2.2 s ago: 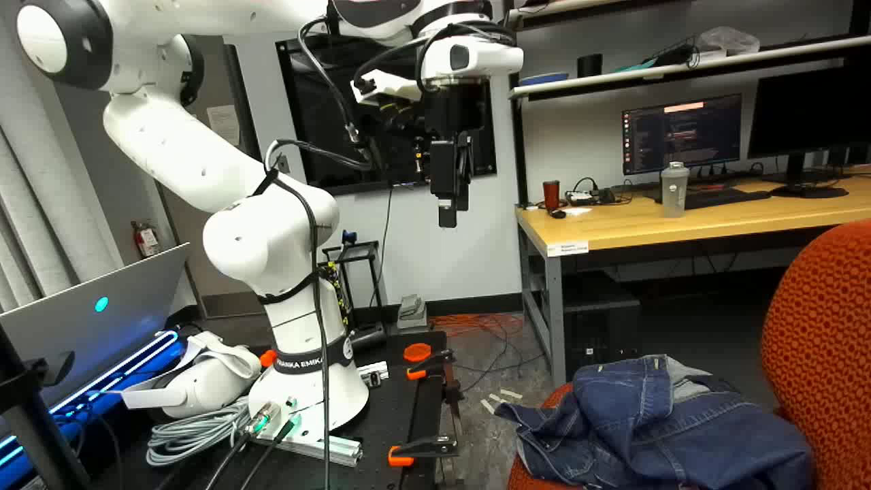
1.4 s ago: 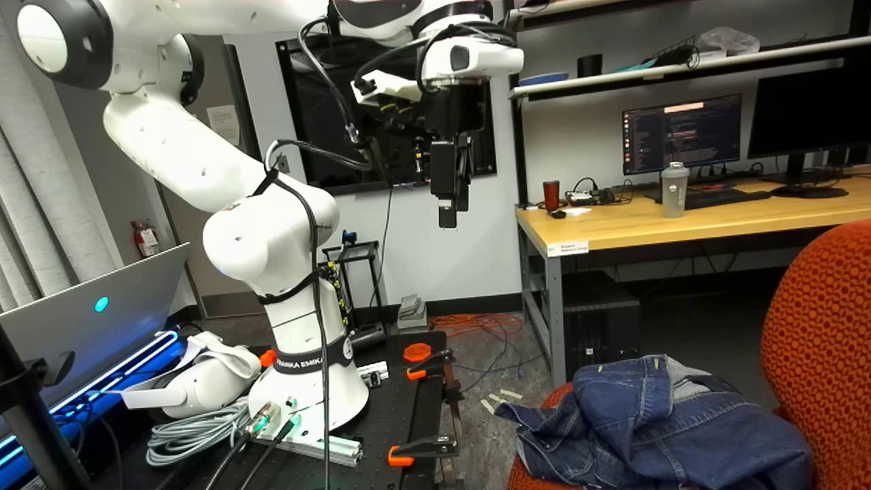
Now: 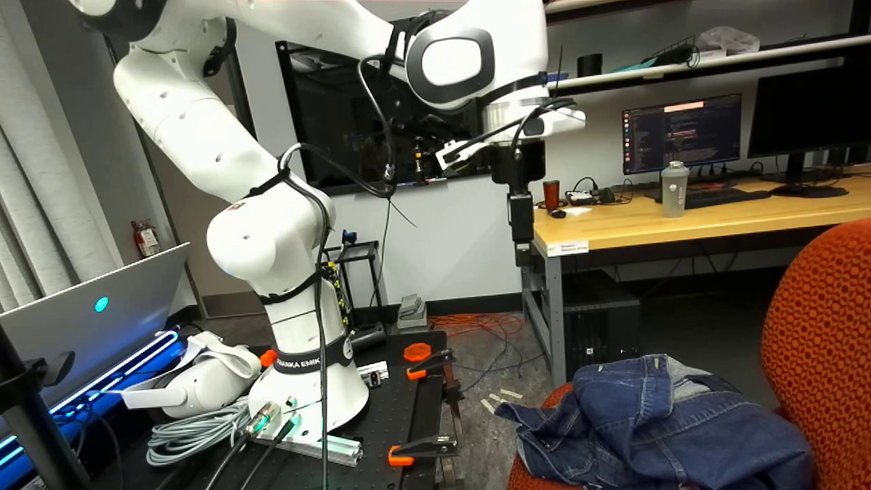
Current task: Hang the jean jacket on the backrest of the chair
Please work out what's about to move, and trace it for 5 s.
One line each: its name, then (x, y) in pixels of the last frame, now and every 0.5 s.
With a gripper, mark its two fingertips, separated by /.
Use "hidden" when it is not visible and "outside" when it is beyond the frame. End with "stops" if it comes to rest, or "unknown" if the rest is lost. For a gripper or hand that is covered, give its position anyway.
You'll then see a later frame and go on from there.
blue jean jacket: (659, 429) (659, 429) (659, 429) (659, 429) (659, 429) (659, 429) (659, 429) (659, 429) (660, 430) (667, 420) (675, 409)
gripper: (524, 264)/(521, 246) (557, 286)/(551, 265) (564, 288)/(558, 266) (577, 305)/(575, 282) (621, 339)/(622, 314) (650, 371)/(654, 346) (640, 387)/(645, 363) (634, 397)/(640, 375) (643, 393)/(646, 383) (674, 371)/(674, 369) (707, 319)/(707, 316)

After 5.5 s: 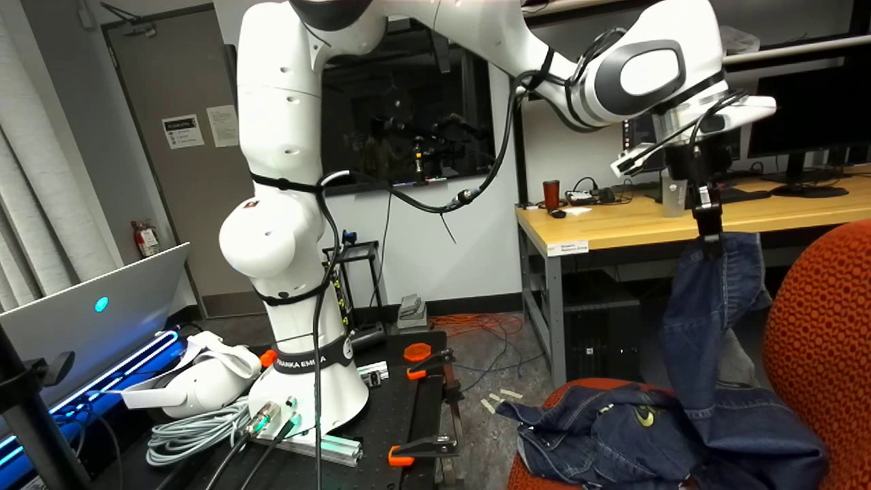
blue jean jacket: (683, 399) (696, 375) (706, 342) (705, 310) (694, 276) (710, 265) (744, 316) (761, 367) (754, 389) (752, 394) (751, 396)
gripper: (716, 255)/(715, 253) (723, 205)/(722, 203) (748, 144)/(747, 144) (764, 81)/(762, 81) outside outside outside outside outside outside outside

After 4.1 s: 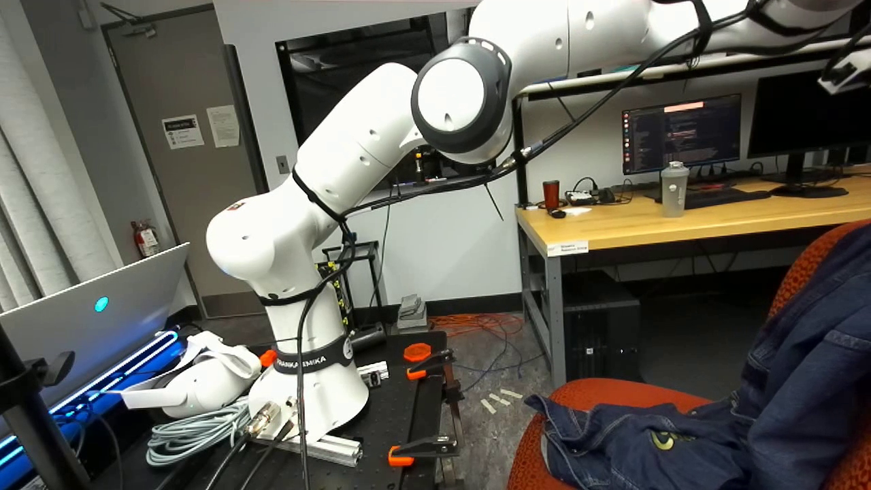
gripper: outside outside outside outside outside outside outside/(841, 122) outside/(823, 150) outside/(822, 153) (862, 127)/(798, 126) (843, 35)/(764, 56)

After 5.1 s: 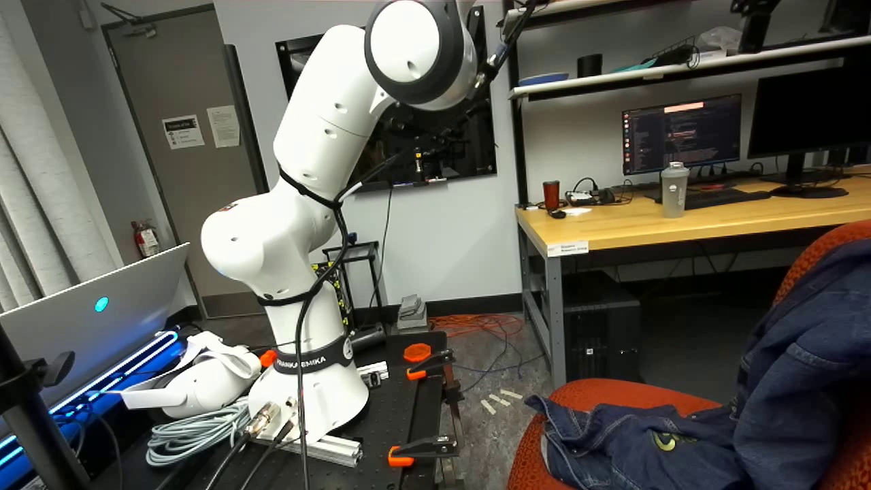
gripper: (833, 30)/(755, 52) (768, 33)/(698, 49) (789, 13)/(708, 35) (749, 47)/(677, 56) (709, 64)/(647, 63) (659, 90)/(605, 80) (772, 79)/(674, 89) (788, 83)/(685, 98) (782, 110)/(686, 118) (712, 230)/(652, 210) (665, 310)/(630, 278)

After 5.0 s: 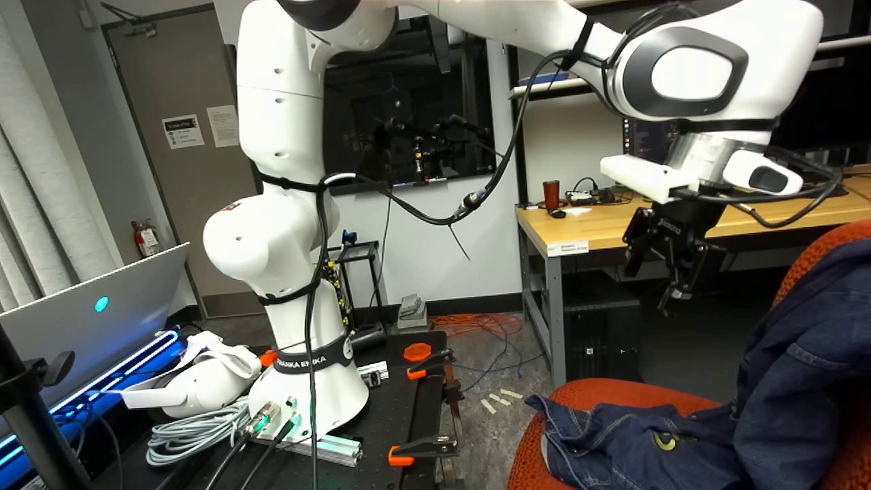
blue jean jacket: (751, 396) (751, 396) (751, 396) (751, 396) (751, 396) (751, 396) (749, 390) (747, 384) (744, 377) (747, 370) (750, 363)
gripper: (665, 310)/(630, 278) (697, 352)/(660, 318) (735, 356)/(687, 328) (761, 348)/(707, 325) (786, 359)/(732, 334) (799, 347)/(747, 323) (810, 337)/(779, 323) (799, 331)/(796, 330) (765, 273)/(763, 272) (868, 136)/(864, 136) outside

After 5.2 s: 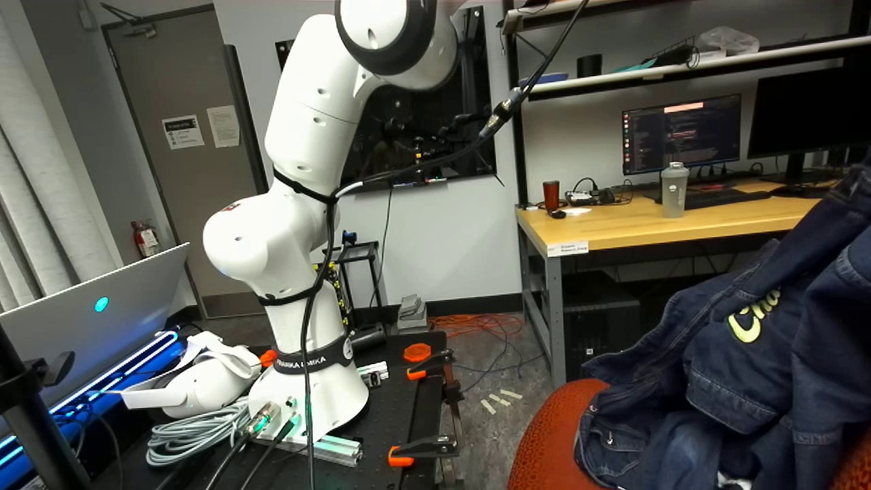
blue jean jacket: (751, 361) (761, 367) (769, 372) (770, 376) (771, 382) (770, 403) (769, 412) stops

